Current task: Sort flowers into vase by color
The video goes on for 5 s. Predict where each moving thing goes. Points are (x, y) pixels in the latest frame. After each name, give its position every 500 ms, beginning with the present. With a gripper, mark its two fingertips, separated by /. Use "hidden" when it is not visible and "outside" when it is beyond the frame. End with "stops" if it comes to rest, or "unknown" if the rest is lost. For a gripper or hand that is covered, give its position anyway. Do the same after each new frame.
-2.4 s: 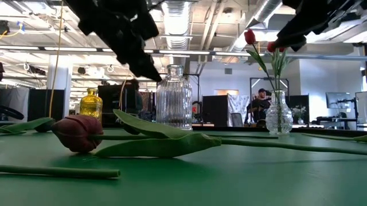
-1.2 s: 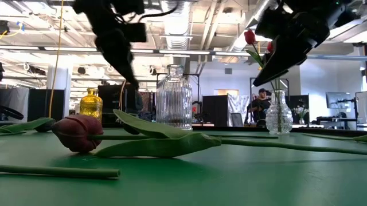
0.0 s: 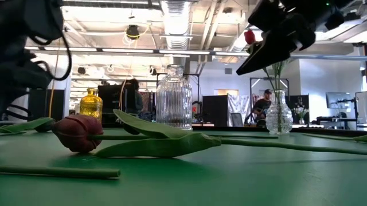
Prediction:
black tulip: (26, 126) (26, 126) (69, 88) (118, 34) (116, 38) (112, 51) (107, 66) (104, 70) stops
black tulip: (189, 133) (189, 133) (189, 133) (189, 133) (189, 133) (189, 133) (189, 133) (189, 133) (189, 133) (189, 133) (189, 126)
green flower stem: (60, 171) (60, 171) (30, 169) (25, 168) stops
robot's left gripper: outside outside (70, 96)/(70, 96) (120, 32)/(120, 32) (116, 40)/(116, 40) (112, 53)/(112, 53) (107, 67)/(107, 67) (100, 66)/(105, 65) (99, 59)/(100, 53) (98, 59)/(95, 50) (105, 48)/(101, 40)
robot's right gripper: (242, 71)/(237, 74) (230, 67)/(228, 70) (230, 66)/(228, 69) (229, 66)/(228, 70) (229, 66)/(228, 70) (229, 67)/(228, 71) (230, 67)/(229, 71) (236, 74)/(235, 78) (234, 76)/(233, 81) (232, 118)/(232, 119) (233, 140)/(234, 140)

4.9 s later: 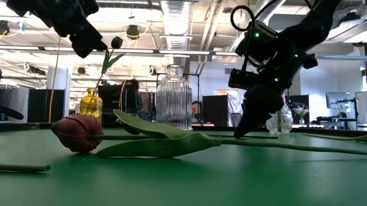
black tulip: (189, 133) (187, 96) (184, 58) (185, 25) (199, 14) (210, 6) (210, 6) (210, 6) (205, 6) (164, 7) (116, 21)
robot's left gripper: (105, 48)/(101, 40) (105, 47)/(101, 39) (106, 47)/(102, 39) (118, 33)/(114, 24) (149, 2)/outside (191, 1)/outside outside outside outside (169, 1)/(169, 1) (114, 27)/(114, 27)
robot's right gripper: (234, 139)/(234, 138) (239, 143)/(239, 143) (224, 96)/(224, 96) (212, 36)/(212, 36) (208, 7)/(208, 7) (209, 3)/(209, 3) (209, 5)/(209, 5) (209, 5)/(209, 5) (209, 4)/(209, 8) (210, 10)/(209, 20) (210, 13)/(209, 22)

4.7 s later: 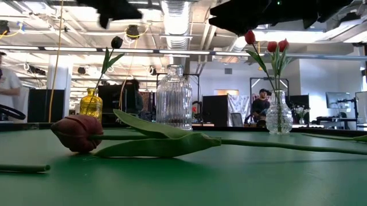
black tulip: (139, 7) (100, 30) (95, 34) (92, 35) (95, 41) (98, 49) (96, 64) (103, 67) stops
robot's left gripper: (143, 17)/(143, 17) (103, 33)/(103, 33) (98, 39)/(98, 39) (95, 42)/(95, 42) (97, 47)/(97, 47) (99, 59)/(99, 59) (94, 80)/(94, 80) (93, 83)/(96, 83) (85, 68)/(90, 66) (92, 58)/(91, 51) (88, 51)/(84, 42)
robot's right gripper: (210, 13)/(209, 23) (210, 13)/(209, 22) (210, 13)/(209, 23) (210, 13)/(209, 23) (210, 13)/(209, 23) (211, 16)/(209, 26) (215, 34)/(213, 43) (234, 45)/(225, 54) (275, 65)/(262, 73) (360, 90)/(323, 93) outside/(337, 126)

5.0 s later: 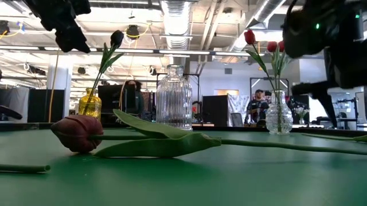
black tulip: (344, 138) (344, 138) (362, 136) (320, 63) (254, 20) (199, 31) (190, 28) (188, 28) (188, 29) (143, 23) (104, 26)
robot's left gripper: (88, 51)/(84, 42) (88, 51)/(84, 43) (88, 51)/(84, 43) (101, 23)/(92, 11) outside (177, 17)/(176, 9) (193, 24)/(194, 18) (193, 22)/(194, 19) (193, 21)/(193, 21) (149, 11)/(149, 11) (110, 19)/(110, 19)
robot's right gripper: outside/(337, 126) outside/(340, 145) outside (321, 81)/(320, 81) outside (204, 4)/(204, 4) (194, 7)/(194, 7) (195, 9)/(195, 9) (195, 5)/(195, 9) (204, 12)/(204, 20) (203, 19)/(203, 26)

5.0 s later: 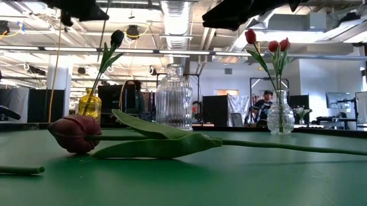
black tulip: (104, 26) (102, 31) (99, 37) (99, 48) (100, 60) (103, 66) stops
robot's left gripper: (110, 19)/(110, 19) (96, 28)/(96, 28) (99, 44)/(99, 44) (99, 54)/(99, 54) (99, 66)/(99, 66) (99, 68)/(103, 67) (94, 59)/(99, 56) (89, 57)/(91, 49) (53, 68)/(51, 60) (28, 74)/(20, 64) (51, 67)/(43, 58)
robot's right gripper: (203, 19)/(203, 26) (203, 19)/(203, 26) (203, 20)/(203, 26) (204, 22)/(204, 29) (205, 24)/(205, 30) (211, 34)/(210, 41) (224, 36)/(219, 44) (282, 21)/(256, 35) (289, 91)/(259, 99) (288, 156)/(255, 151) (276, 165)/(263, 161)

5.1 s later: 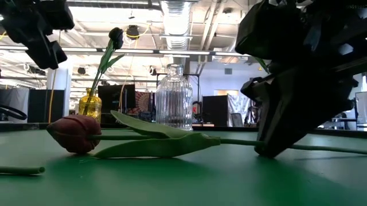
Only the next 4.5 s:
dusky pink tulip: (182, 138) hidden hidden (212, 11) (198, 14) (194, 15) stops
robot's left gripper: (53, 67)/(46, 58) (75, 43)/(67, 32) (109, 1)/outside outside outside outside outside outside outside outside
robot's right gripper: (273, 163)/(266, 161) (261, 72)/(259, 73) outside outside outside outside outside stops

